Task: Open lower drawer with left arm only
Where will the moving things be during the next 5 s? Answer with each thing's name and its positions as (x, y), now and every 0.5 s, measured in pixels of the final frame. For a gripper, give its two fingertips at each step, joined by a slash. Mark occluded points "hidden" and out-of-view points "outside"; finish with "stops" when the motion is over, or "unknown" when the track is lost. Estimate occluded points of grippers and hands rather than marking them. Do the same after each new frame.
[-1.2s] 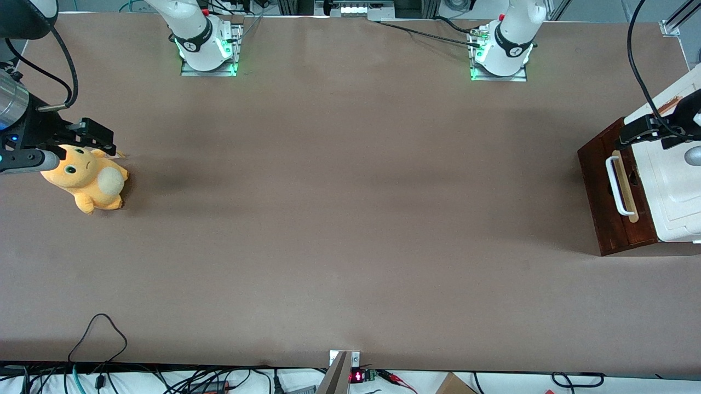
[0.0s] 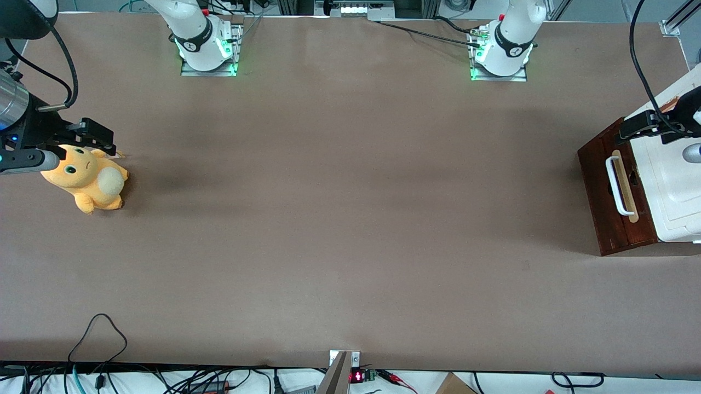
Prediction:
gripper: (616, 141)/(660, 140) (609, 147)/(657, 145) (596, 159)/(647, 148) (580, 167)/(620, 154) (576, 170)/(605, 160) (583, 184)/(607, 176) (602, 186)/(624, 176) (608, 183)/(624, 176) (611, 184)/(625, 177) (618, 184)/(629, 178) (620, 183)/(629, 178)

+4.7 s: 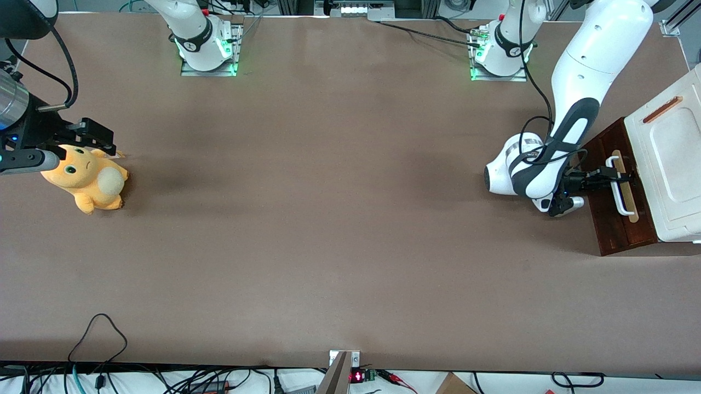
dark wooden drawer with white handle: (646, 185) (646, 185) (646, 185) (646, 185) (645, 185) (635, 186) (625, 187) (615, 188) stops
gripper: (619, 184)/(630, 178) (620, 183)/(629, 178) (619, 183)/(627, 179) (622, 182)/(626, 179) (621, 182)/(625, 180) (609, 184)/(613, 182) (594, 186)/(598, 184) (585, 187)/(589, 185) (561, 198)/(572, 192) (539, 201)/(565, 190) (546, 196)/(586, 188)

